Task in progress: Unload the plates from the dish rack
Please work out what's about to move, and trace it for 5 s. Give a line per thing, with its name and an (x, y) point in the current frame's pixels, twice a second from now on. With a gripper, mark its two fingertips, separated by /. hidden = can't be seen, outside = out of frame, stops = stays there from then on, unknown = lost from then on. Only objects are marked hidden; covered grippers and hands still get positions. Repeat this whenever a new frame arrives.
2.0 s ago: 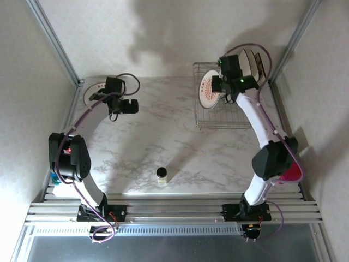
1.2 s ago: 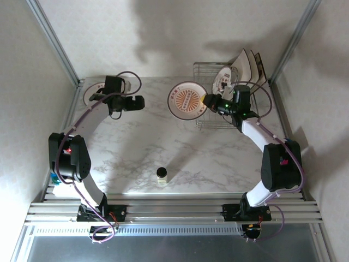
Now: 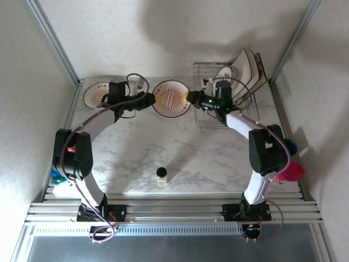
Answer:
white plate with orange sunburst: (171, 99) (172, 99) (166, 96) (143, 88) (118, 83) (106, 88) (101, 94) stops
robot's left gripper: (158, 100)/(159, 100) (158, 100)/(159, 99) (157, 98)/(157, 97) (130, 95)/(131, 94) (108, 92)/(108, 92) (98, 97)/(98, 97) (95, 106)/(95, 105) (94, 104)/(94, 103) stops
robot's right gripper: (184, 97)/(184, 97) (182, 95)/(185, 98) (184, 93)/(195, 99) (223, 100)/(243, 103) (238, 116)/(259, 116) (237, 118)/(258, 118) (236, 119)/(257, 119) (235, 120)/(256, 120) stops

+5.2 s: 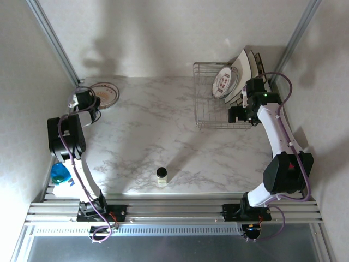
robot's left gripper: (94, 105)/(96, 99) (94, 107)/(98, 100) (93, 110)/(100, 103) (89, 111)/(105, 102) (114, 106)/(132, 103) (111, 113)/(130, 110) (111, 115)/(130, 112) stops
robot's right gripper: (233, 119)/(254, 120) (233, 120)/(254, 120) (232, 120)/(253, 121) (231, 119)/(251, 119) (223, 88)/(243, 88) (217, 81)/(232, 80) (220, 78)/(233, 77) (220, 79)/(230, 79) (223, 79)/(225, 79) (223, 79)/(225, 79) (229, 72)/(231, 72)

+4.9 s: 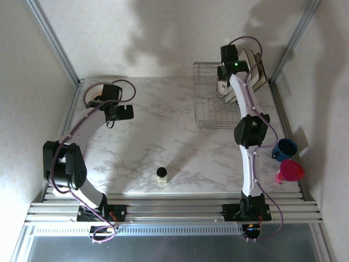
white plate with red characters: (223, 79) (221, 75) (211, 95) (199, 108) (194, 108) (184, 111) (174, 108) (172, 107) (167, 101) (139, 91) (112, 88)
robot's left gripper: (109, 115)/(129, 113) (109, 115)/(129, 113) (109, 115)/(129, 113) (109, 115)/(129, 113) (132, 111)/(147, 108) (153, 113)/(159, 108) (161, 113)/(164, 110) (163, 110)/(163, 110) (159, 105)/(159, 105) (136, 96)/(137, 96) (108, 98)/(108, 97)
robot's right gripper: (227, 75)/(229, 75) (228, 68)/(230, 68) (221, 96)/(222, 97) (208, 113)/(208, 114) (204, 111)/(205, 111) (194, 113)/(195, 114) (183, 109)/(184, 109) (180, 106)/(184, 111) (212, 92)/(226, 99) (237, 111)/(258, 115) (238, 119)/(259, 122)

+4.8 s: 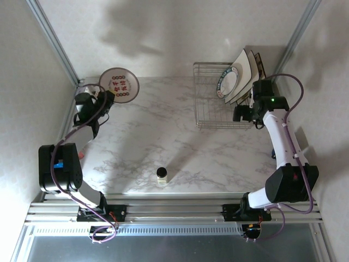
white plate with red characters: (119, 85) (102, 92) (101, 93) stops
robot's left gripper: (113, 94)/(114, 93) (99, 101)/(99, 100) (99, 105)/(99, 104) (96, 99)/(96, 98) (96, 100)/(96, 99) (96, 99)/(96, 98) (96, 102)/(98, 97) (95, 108)/(101, 103) (90, 110)/(105, 101) (105, 110)/(124, 106) (115, 116)/(134, 115)
robot's right gripper: (239, 118)/(260, 120) (235, 119)/(255, 122) (234, 119)/(254, 122) (233, 120)/(253, 122) (231, 120)/(251, 122) (230, 120)/(249, 123) (229, 120)/(248, 123) (228, 120)/(247, 123) (228, 118)/(247, 121) (223, 90)/(243, 91) (221, 79)/(239, 79)

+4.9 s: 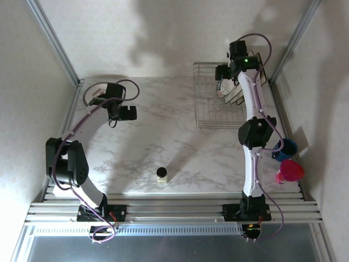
white plate with green lettered rim: (227, 82) (227, 82) (227, 82) (226, 82) (224, 82) (225, 80) (227, 76) (230, 66) (216, 93) (202, 117) (193, 110)
robot's left gripper: (113, 116)/(132, 115) (117, 113)/(137, 113) (119, 112)/(138, 112) (119, 113)/(138, 113) (119, 113)/(138, 113) (119, 112)/(138, 112) (118, 113)/(137, 113) (118, 113)/(137, 114) (121, 114)/(140, 114) (127, 110)/(146, 110) (150, 106)/(163, 105)
robot's right gripper: (221, 76)/(239, 77) (222, 79)/(240, 77) (221, 81)/(237, 80) (222, 79)/(232, 79) (225, 81)/(230, 81) (228, 78)/(229, 78) (230, 74)/(232, 74) (238, 62)/(240, 62) (224, 95)/(225, 95) (211, 119)/(211, 119) (203, 114)/(203, 115)

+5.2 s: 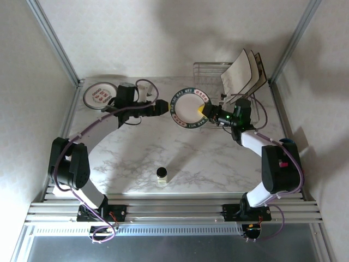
white plate with green lettered rim: (190, 108) (188, 108) (187, 108) (178, 100) (145, 84) (111, 82) (98, 89) (96, 91) (96, 92) (97, 91) (99, 94)
robot's left gripper: (159, 109)/(170, 107) (173, 113)/(176, 112) (176, 111)/(176, 111) (170, 107)/(170, 107) (138, 92)/(139, 91) (107, 94)/(108, 93) (99, 100)/(99, 99) (98, 103)/(98, 102) (98, 102)/(98, 102) (98, 99)/(98, 99) (99, 102)/(99, 98)
robot's right gripper: (199, 110)/(199, 110) (195, 109)/(195, 110) (193, 107)/(196, 111) (200, 97)/(209, 103) (228, 103)/(248, 106) (234, 110)/(255, 112) (233, 111)/(254, 113) (233, 112)/(253, 114) (231, 113)/(251, 116) (230, 114)/(249, 116) (229, 114)/(248, 117)

